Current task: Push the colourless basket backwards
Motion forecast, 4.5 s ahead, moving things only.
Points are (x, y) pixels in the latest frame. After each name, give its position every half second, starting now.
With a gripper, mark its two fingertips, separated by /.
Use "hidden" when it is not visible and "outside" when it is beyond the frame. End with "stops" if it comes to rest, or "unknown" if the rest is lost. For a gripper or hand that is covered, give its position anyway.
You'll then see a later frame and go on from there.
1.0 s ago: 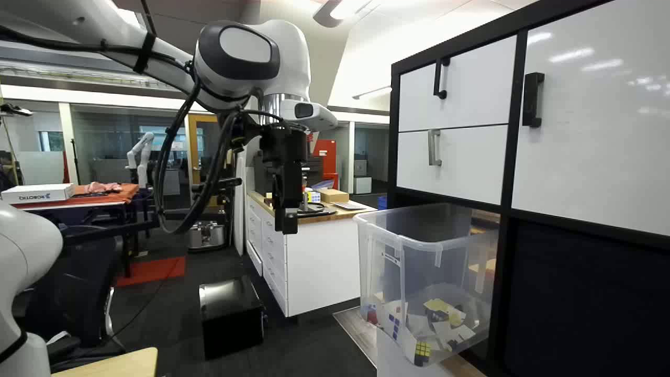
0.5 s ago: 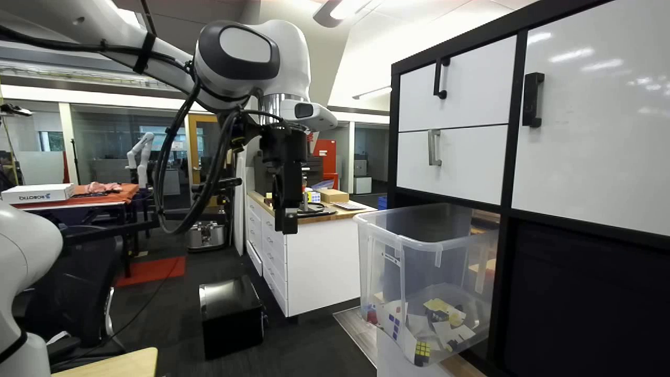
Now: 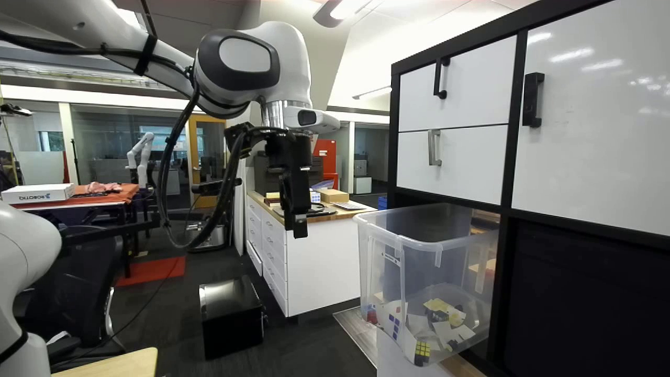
clear plastic basket: (429, 280) (429, 280) (429, 280) (429, 280) (429, 280) (432, 279) (442, 276) (452, 274) (458, 273) (464, 272)
gripper: (302, 236)/(292, 230) (322, 249)/(311, 235) (344, 259)/(327, 243) (355, 277)/(336, 258) (376, 275)/(355, 257) (389, 272)/(366, 255) (398, 263)/(373, 248) (415, 255)/(389, 242) (426, 251)/(400, 238) (417, 264)/(393, 248)

